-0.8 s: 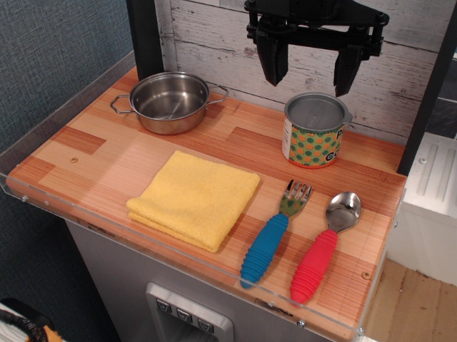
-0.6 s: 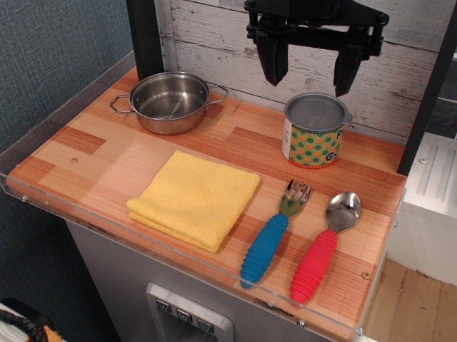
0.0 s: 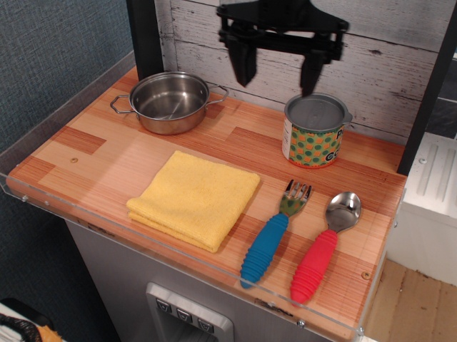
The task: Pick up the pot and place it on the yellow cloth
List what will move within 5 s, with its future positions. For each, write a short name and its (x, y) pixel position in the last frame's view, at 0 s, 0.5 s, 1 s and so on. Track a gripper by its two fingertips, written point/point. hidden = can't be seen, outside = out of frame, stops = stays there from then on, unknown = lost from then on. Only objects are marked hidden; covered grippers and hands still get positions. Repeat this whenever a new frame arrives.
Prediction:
steel pot: (170, 103) (170, 103) (170, 103) (170, 103) (170, 103) (168, 102) (162, 98) (162, 90) (169, 109) (179, 133) (193, 156)
black robot gripper: (244, 86)/(305, 97) (198, 78)/(252, 91) (179, 89)/(225, 104) (179, 104)/(220, 119) (187, 116)/(220, 130) (188, 119)/(206, 129) (185, 114)/(195, 121) (186, 106)/(196, 113) (198, 127)/(208, 134) (212, 153)/(221, 161) (226, 176)/(237, 184)

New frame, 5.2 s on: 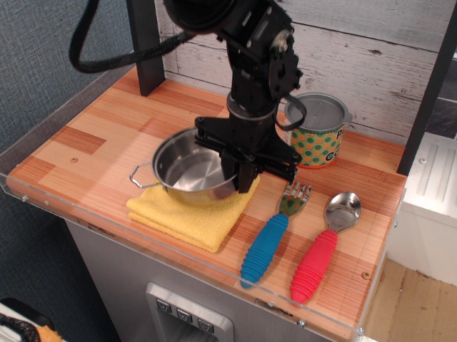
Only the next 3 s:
steel pot: (199, 166) (192, 178) (195, 183) stops
black robot gripper: (231, 185)/(243, 193) (224, 196)/(235, 205) (219, 201)/(245, 211) (204, 175)/(249, 192) (195, 135)/(250, 152) (162, 119)/(217, 133) (124, 113)/(178, 124)

